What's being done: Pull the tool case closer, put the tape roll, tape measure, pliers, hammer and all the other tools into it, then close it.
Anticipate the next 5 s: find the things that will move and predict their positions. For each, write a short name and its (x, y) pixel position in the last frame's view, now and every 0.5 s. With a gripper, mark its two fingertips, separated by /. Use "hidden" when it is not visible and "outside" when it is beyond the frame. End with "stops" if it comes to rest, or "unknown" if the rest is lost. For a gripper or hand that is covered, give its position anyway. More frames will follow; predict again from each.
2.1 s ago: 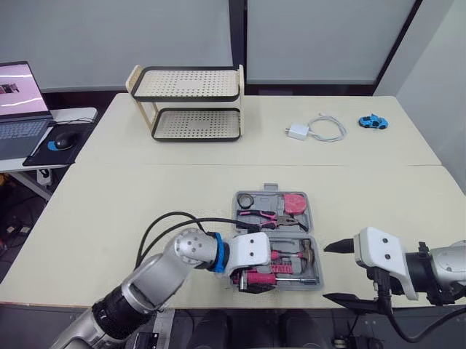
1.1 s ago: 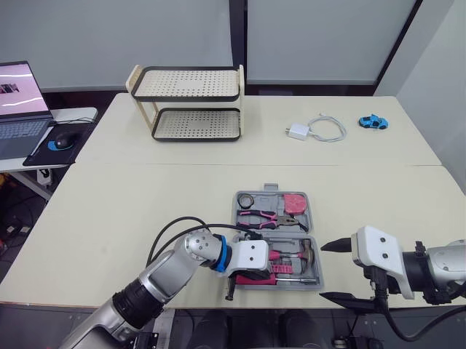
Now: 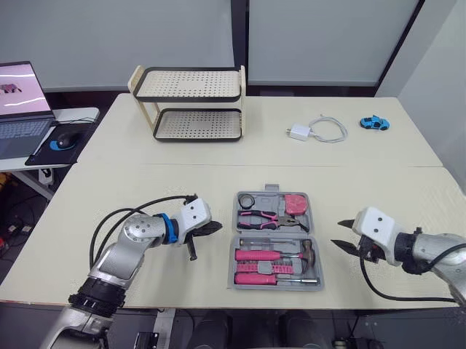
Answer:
grey tool case: (276, 241) (276, 241) (276, 241) (273, 243) (270, 246) (269, 253) (268, 260) (268, 264) (268, 262) (268, 257) (268, 256)
black tape roll: (245, 201) (245, 201) (246, 201) (245, 202) (241, 205) (238, 210) (236, 216) (236, 219) (237, 217) (237, 213) (237, 212)
pink tape measure: (294, 204) (294, 204) (294, 204) (294, 205) (290, 207) (289, 212) (287, 217) (288, 220) (289, 219) (288, 215) (288, 214)
pink and black pliers: (267, 220) (267, 220) (267, 220) (266, 221) (262, 224) (260, 230) (258, 237) (259, 240) (259, 238) (259, 234) (259, 233)
pink-handled hammer: (275, 254) (275, 254) (275, 255) (273, 256) (271, 259) (270, 267) (269, 275) (269, 279) (268, 277) (268, 272) (268, 270)
pink-handled screwdriver: (274, 279) (274, 279) (273, 279) (270, 281) (269, 284) (268, 294) (267, 303) (267, 307) (266, 305) (267, 300) (267, 298)
clear tester screwdriver: (267, 242) (267, 242) (266, 242) (264, 244) (261, 247) (260, 254) (259, 262) (259, 265) (259, 263) (259, 258) (260, 257)
pink screwdriver bit holder: (264, 268) (264, 268) (264, 268) (262, 269) (260, 273) (259, 282) (257, 290) (257, 294) (256, 292) (256, 287) (257, 286)
left gripper: (222, 225)/(221, 227) (231, 232)/(230, 234) (236, 230)/(236, 232) (238, 232)/(238, 234) (235, 236)/(235, 238) (234, 243)/(233, 245) (232, 251)/(231, 253) (231, 254)/(231, 256) (232, 252)/(231, 254) (232, 247)/(231, 249) (232, 246)/(232, 249)
right gripper: (337, 223)/(331, 240) (328, 234)/(326, 236) (314, 235)/(312, 237) (307, 234)/(305, 236) (304, 235)/(302, 237) (303, 242)/(301, 243) (302, 248)/(301, 250) (303, 251)/(301, 254) (302, 251)/(301, 252) (301, 246)/(300, 248) (301, 245)/(300, 247)

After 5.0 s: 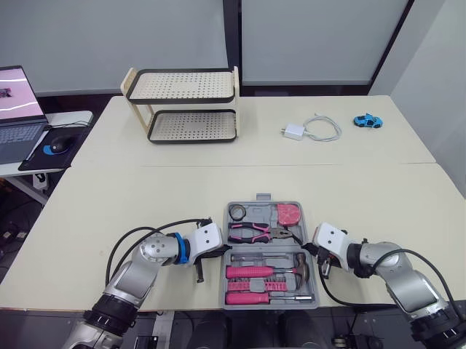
left gripper: (232, 246)/(232, 249) (232, 246)/(232, 249) (233, 246)/(232, 248) (226, 246)/(225, 249) (216, 270)/(216, 273) (251, 277)/(251, 280) (261, 280)/(260, 283) (264, 283)/(263, 286) stops
right gripper: (301, 245)/(300, 247) (301, 244)/(300, 246) (301, 243)/(300, 245) (313, 244)/(312, 246) (334, 245)/(333, 246) (332, 247)/(331, 250) (331, 239)/(325, 244) (331, 227)/(318, 236) (327, 217)/(310, 227) (306, 213)/(294, 215) (293, 208)/(283, 206)

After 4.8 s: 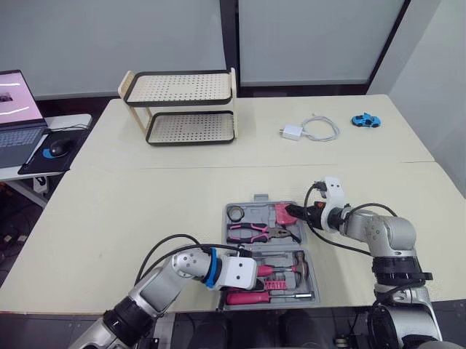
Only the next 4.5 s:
grey tool case: (268, 256) (265, 255) (262, 254) (261, 254) (262, 256) (263, 262) (266, 272) (268, 278) stops
black tape roll: (235, 213) (231, 212) (227, 211) (225, 212) (224, 218) (226, 225) hidden hidden hidden hidden
pink tape measure: (286, 214) (283, 211) (280, 209) (280, 209) (285, 215) (292, 224) hidden hidden hidden hidden
left gripper: (264, 285)/(264, 288) (262, 286)/(262, 288) (260, 286)/(260, 289) (259, 286)/(258, 289) (250, 285)/(250, 288) (213, 279)/(212, 282) (205, 273)/(204, 276) (210, 272)/(210, 275) (222, 273)/(221, 276) (224, 271)/(223, 274)
right gripper: (294, 210)/(285, 208) (291, 205)/(280, 204) (287, 200)/(275, 201) (283, 196)/(270, 202) (281, 196)/(268, 214) (290, 211)/(282, 236) (317, 241)/(315, 264) (325, 265)/(326, 277) (317, 271)/(317, 274) (318, 273)/(317, 276)

